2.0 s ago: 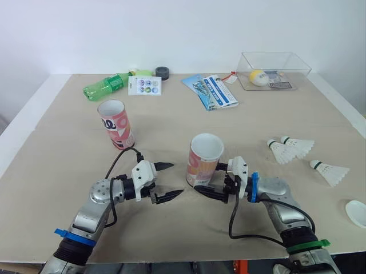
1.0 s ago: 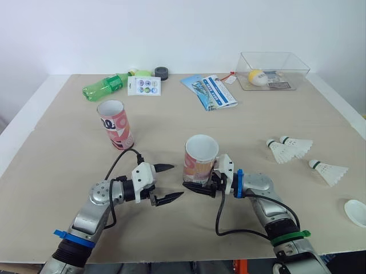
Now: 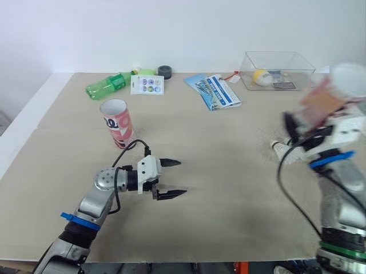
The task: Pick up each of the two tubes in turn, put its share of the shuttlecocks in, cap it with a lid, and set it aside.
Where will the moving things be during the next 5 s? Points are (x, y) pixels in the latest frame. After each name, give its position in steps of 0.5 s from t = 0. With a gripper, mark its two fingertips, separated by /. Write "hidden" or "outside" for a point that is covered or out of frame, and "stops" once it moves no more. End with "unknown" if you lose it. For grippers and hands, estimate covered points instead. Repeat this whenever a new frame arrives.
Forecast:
pink and orange tube with white cap: (329, 98) (365, 140) hidden hidden hidden hidden hidden hidden hidden hidden hidden
white round lid: hidden (358, 214) (361, 212) (364, 210) (360, 209) (358, 206) (353, 202) (351, 200) (342, 194) (337, 190) (332, 187)
white shuttlecock: hidden (331, 172) (331, 172) (331, 172) (331, 172) (330, 172) (330, 171) (329, 171) (327, 170) (325, 168) (322, 166)
left gripper: (182, 163)/(187, 191) (183, 163)/(188, 190) (186, 167)/(190, 196) (193, 172)/(196, 203) (195, 173)/(197, 204) (194, 173)/(196, 204) (193, 173)/(196, 204) (193, 173)/(196, 204) (193, 173)/(196, 203) (195, 173)/(197, 204) (197, 175)/(199, 205)
right gripper: (285, 112)/(306, 107) (356, 143)/(365, 140) outside outside outside outside outside outside outside outside (328, 191)/(359, 197)

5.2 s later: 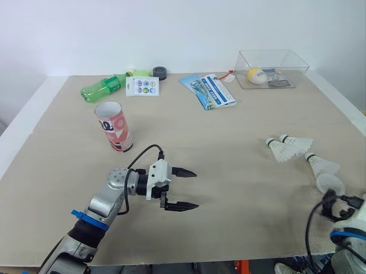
pink tube with dark lettering: (116, 125) (116, 125) (116, 125) (116, 125) (116, 125) (116, 123) (115, 121) (125, 126) (161, 144) (197, 157) (209, 159)
white round lid: (330, 186) (332, 187) (335, 189) (333, 189) (333, 188) (333, 188) (333, 188) (334, 189) (336, 191) stops
white shuttlecock: (280, 150) (282, 151) (285, 151) (284, 151) (284, 151) (284, 151) (284, 151) (285, 151) (286, 152) stops
white shuttlecock: (321, 165) (324, 166) (327, 168) (326, 167) (326, 167) (326, 167) (326, 167) (327, 168) (328, 170) stops
white shuttlecock: (298, 144) (300, 145) (302, 147) (301, 146) (301, 146) (301, 146) (301, 146) (302, 147) (304, 147) stops
left gripper: (197, 175)/(200, 205) (191, 166)/(197, 194) (166, 155)/(182, 175) (126, 150)/(151, 158) (106, 147)/(134, 147) (106, 140)/(133, 141) (107, 135)/(133, 136) (117, 137)/(140, 140) (152, 150)/(165, 162) (188, 162)/(190, 180) (196, 165)/(196, 182)
right gripper: (328, 191)/(359, 197) (245, 161)/(271, 150) (207, 176)/(210, 150) (200, 171)/(203, 147) (197, 170)/(201, 146) (197, 169)/(203, 146) (198, 169)/(205, 145) (202, 162)/(212, 141) (221, 149)/(239, 135) (250, 147)/(275, 140) (267, 154)/(294, 149)

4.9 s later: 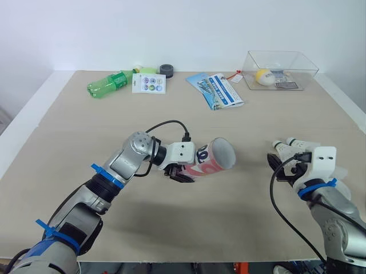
pink tube with dark lettering: (208, 159) (212, 159) (211, 154) (208, 150) (208, 150) (212, 152) (216, 156) (218, 158) stops
white shuttlecock: (287, 152) (287, 151) (278, 135) (257, 114) (225, 135) (220, 142) hidden hidden hidden hidden hidden
white shuttlecock: (330, 171) (333, 172) (331, 170) (327, 168) (328, 169) (331, 170) (333, 171) (334, 171) (333, 170) (331, 166) (338, 163)
left gripper: (195, 164)/(195, 182) (199, 167)/(198, 184) (198, 161)/(198, 178) (196, 158)/(196, 175) (197, 158)/(197, 175) (199, 160)/(199, 177) (202, 164)/(201, 181) (204, 166)/(203, 183) stops
right gripper: (268, 154)/(295, 150) (264, 150)/(288, 147) (266, 140)/(275, 138) (255, 126)/(263, 120) (229, 147)/(234, 134) (263, 158)/(276, 132) (305, 173)/(330, 164) (315, 172)/(343, 171) (307, 169)/(332, 168) (319, 169)/(328, 167) (326, 167)/(333, 165)

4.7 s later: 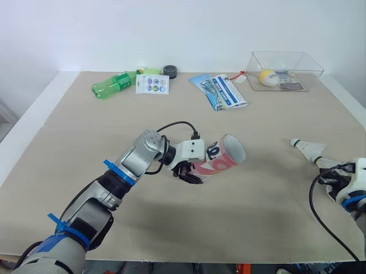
pink tube with dark lettering: (218, 158) (218, 158) (218, 157) (217, 150) (216, 148) (216, 148) (215, 148) (214, 148) (213, 148) stops
white round lid: (340, 192) (341, 193) (341, 193) (340, 192) (340, 192) (340, 192) (339, 191) (337, 189) (336, 188) stops
white shuttlecock: (333, 167) (341, 161) (344, 123) (264, 123) (236, 133) (227, 141) (226, 141) (225, 141) (224, 142) hidden hidden
white shuttlecock: (309, 149) (310, 148) (310, 148) hidden hidden (309, 147) (309, 146) (309, 145) (295, 138) (258, 124) (229, 133)
left gripper: (204, 166)/(204, 183) (204, 166)/(204, 183) (205, 164)/(204, 182) (204, 158)/(204, 175) (204, 156)/(204, 174) (204, 156)/(204, 174) (203, 156)/(203, 174) (201, 156)/(201, 174) stops
right gripper: (320, 169)/(328, 168) (330, 165)/(336, 164) (331, 128)/(337, 127) (265, 136)/(271, 129) (257, 130)/(267, 109) (266, 128)/(278, 100) (279, 134)/(288, 116) (291, 141)/(299, 133) (287, 142)/(292, 139) (255, 135)/(262, 129) (234, 149)/(235, 129)

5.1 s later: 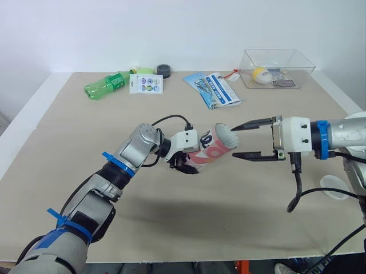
pink tube with dark lettering: (210, 147) (210, 148) (211, 148) (209, 147) (211, 148) (211, 152) (210, 156) (211, 157) (213, 159) (215, 160) (216, 160)
white round lid: (335, 187) (335, 187) hidden hidden (337, 190) (339, 191) (342, 192) (341, 191) (340, 190) (338, 188) (331, 183)
white shuttlecock: (224, 138) (222, 140) hidden hidden (221, 142) (218, 145) (215, 148) (216, 150) (217, 151) stops
left gripper: (199, 156)/(199, 173) (198, 156)/(198, 174) (199, 156)/(199, 174) (198, 155)/(198, 172) (200, 156)/(200, 173) (203, 159)/(206, 176) (206, 162)/(212, 178) (209, 163)/(215, 180) (211, 164)/(218, 181) (213, 165)/(221, 182) (213, 165)/(222, 182)
right gripper: (232, 155)/(230, 130) (236, 121)/(237, 113) (206, 151)/(204, 147) (201, 152)/(198, 148) (217, 134)/(216, 130) (251, 144)/(251, 141) (285, 155)/(287, 152) (300, 168)/(304, 163) (310, 182)/(318, 174) (320, 195)/(331, 185) (323, 193)/(327, 188)

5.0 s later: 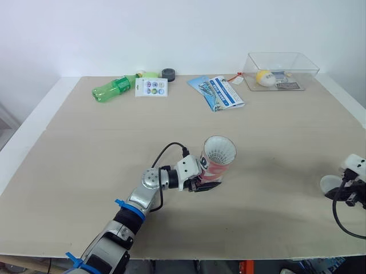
pink tube with dark lettering: (216, 160) (218, 157) (216, 152) (216, 154) (217, 154) (216, 153) (216, 153) (217, 153) (216, 154) (214, 156) (213, 156)
white round lid: (333, 186) (299, 142) (241, 119) (218, 132) (221, 136) (221, 137) (220, 137) (221, 137) (220, 137) (218, 139) (217, 140)
white shuttlecock: (219, 152) (221, 148) (219, 141) (219, 143) hidden hidden hidden hidden hidden hidden hidden
left gripper: (213, 166)/(222, 183) (214, 162)/(223, 179) (214, 158)/(223, 174) (214, 161)/(223, 178) (214, 161)/(222, 178) (214, 161)/(222, 177) (213, 160)/(222, 177) (213, 160)/(222, 177) (213, 161)/(222, 178) stops
right gripper: (325, 195)/(329, 191) (297, 154)/(300, 149) (246, 134)/(246, 129) (226, 145)/(225, 141) (232, 148)/(230, 144) (231, 149)/(229, 145) (231, 149)/(229, 145) (233, 150)/(230, 144) (236, 150)/(227, 136) (215, 135)/(214, 129) (220, 134)/(218, 118)

